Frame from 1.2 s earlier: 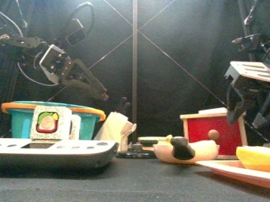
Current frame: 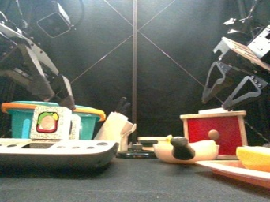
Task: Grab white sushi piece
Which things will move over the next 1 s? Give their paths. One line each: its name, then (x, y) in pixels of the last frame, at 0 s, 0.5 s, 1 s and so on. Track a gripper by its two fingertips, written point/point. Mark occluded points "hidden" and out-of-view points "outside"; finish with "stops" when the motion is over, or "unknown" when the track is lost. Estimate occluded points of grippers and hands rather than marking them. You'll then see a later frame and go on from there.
white sushi piece: (51, 124) (43, 127) (2, 148)
robot's left gripper: (79, 100)/(56, 88) (80, 119)/(59, 113) (84, 124)/(67, 120)
robot's right gripper: (203, 93)/(226, 102) (203, 98)/(225, 107) (202, 102)/(224, 111)

